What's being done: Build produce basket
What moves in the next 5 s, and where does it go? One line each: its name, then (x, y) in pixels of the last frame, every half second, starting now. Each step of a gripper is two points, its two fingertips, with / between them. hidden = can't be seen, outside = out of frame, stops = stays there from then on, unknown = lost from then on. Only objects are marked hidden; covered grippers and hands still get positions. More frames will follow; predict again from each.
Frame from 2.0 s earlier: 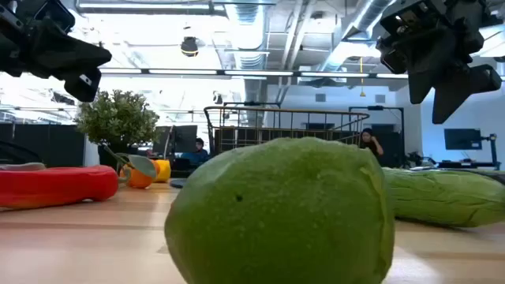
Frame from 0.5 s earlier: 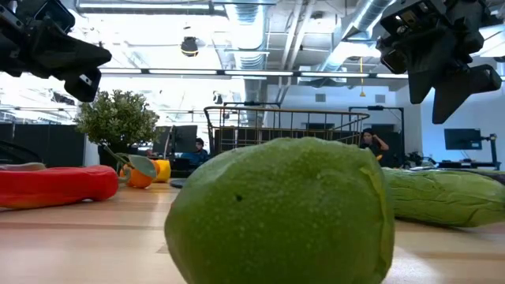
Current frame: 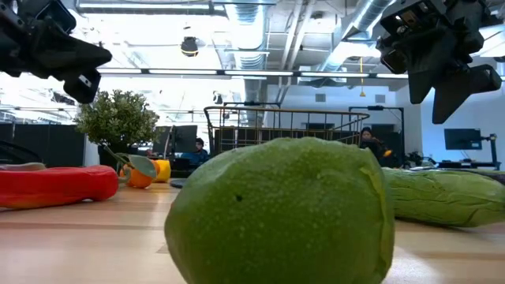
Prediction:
robot's left gripper: (108, 57)/(108, 57) (109, 58)/(109, 58) (116, 61)/(116, 61) stops
robot's right gripper: (411, 102)/(436, 123) (405, 104)/(429, 124) (388, 131)/(414, 145) (440, 101)/(465, 133) (503, 132)/(503, 152) outside/(496, 194) (417, 135)/(412, 139) (408, 154)/(409, 152) (387, 175)/(393, 174) (393, 192)/(399, 188) (381, 165)/(385, 167)

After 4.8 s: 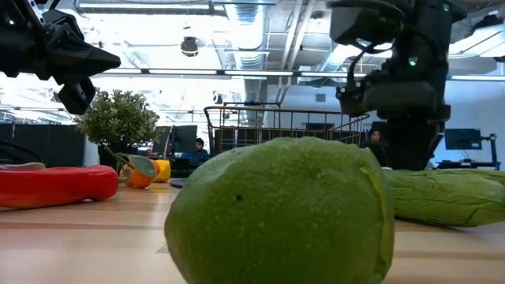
purple eggplant: hidden (353, 63) (330, 89) (306, 114) (292, 135) (289, 143) hidden hidden hidden hidden hidden
robot's right gripper: (398, 190)/(404, 189) (309, 54)/(314, 62) (285, 49)/(291, 52) (276, 100)/(282, 102) (276, 142)/(282, 142) (279, 142)/(285, 142) (270, 140)/(276, 140) (273, 141)/(279, 141) (278, 143)/(283, 143) (274, 143)/(279, 144) (269, 164)/(273, 165)

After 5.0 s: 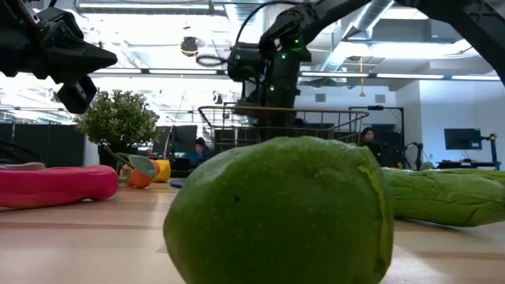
light green gourd: (483, 183) (483, 183) (483, 183) (483, 183) (483, 183) (483, 183) (483, 183) (475, 171) (414, 102) (343, 31) (320, 41)
robot's right gripper: (269, 164)/(273, 165) (269, 172)/(276, 171) (272, 144)/(287, 146) (327, 43)/(338, 52) (429, 85)/(438, 84) (498, 132)/outside (494, 180)/(500, 175) (487, 191)/(491, 189) (377, 88)/(381, 93) (322, 20)/(326, 27) (310, 26)/(315, 32)

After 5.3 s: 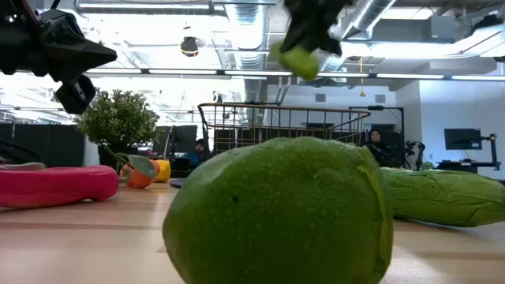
light green gourd: (295, 60) (290, 130) (288, 148) (288, 148) hidden hidden hidden hidden hidden hidden hidden
robot's left gripper: (114, 57)/(114, 57) (114, 57)/(114, 57) (114, 57)/(114, 57) (113, 60)/(113, 60) (113, 60)/(113, 60) (112, 59)/(112, 59) (111, 58)/(111, 58) (94, 86)/(94, 86) (96, 95)/(90, 83) (97, 125)/(95, 115) (97, 138)/(94, 135)
robot's right gripper: (279, 56)/(284, 62) (276, 130)/(281, 133) (288, 149)/(291, 150) (287, 149)/(292, 150) (292, 156)/(297, 156) (293, 172)/(298, 172) (276, 141)/(286, 143) (246, 26)/(256, 43) outside outside outside

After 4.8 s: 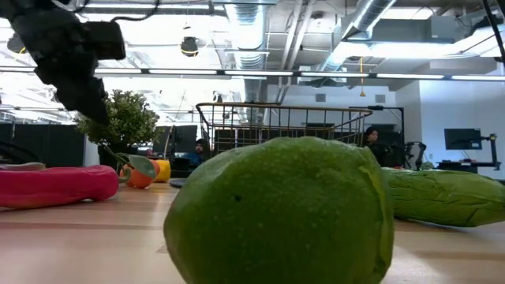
robot's left gripper: (107, 126)/(105, 121) (130, 136)/(126, 134) (116, 149)/(107, 149) (127, 156)/(118, 157) (126, 155)/(118, 156) (128, 155)/(121, 156) (130, 155)/(123, 156) (123, 155)/(123, 155) (120, 153)/(114, 154) (123, 156)/(109, 160) (107, 170)/(96, 173)

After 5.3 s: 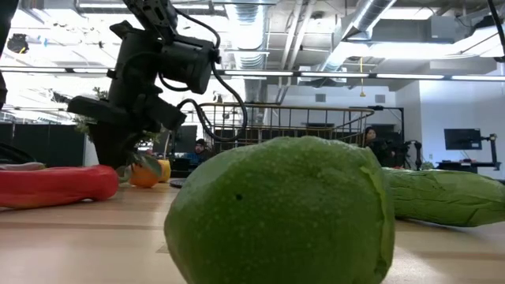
oranges on a leafy stem: (143, 170) (142, 171) (142, 171) (142, 171) (150, 171) stops
robot's left gripper: (113, 174)/(108, 175) (109, 153)/(109, 153) (128, 103)/(127, 103) (120, 159)/(114, 161) (142, 154)/(138, 158) (151, 152)/(144, 157) (143, 152)/(136, 156) (172, 124)/(166, 125) (159, 147)/(150, 150) (167, 146)/(158, 150) (164, 145)/(154, 150)

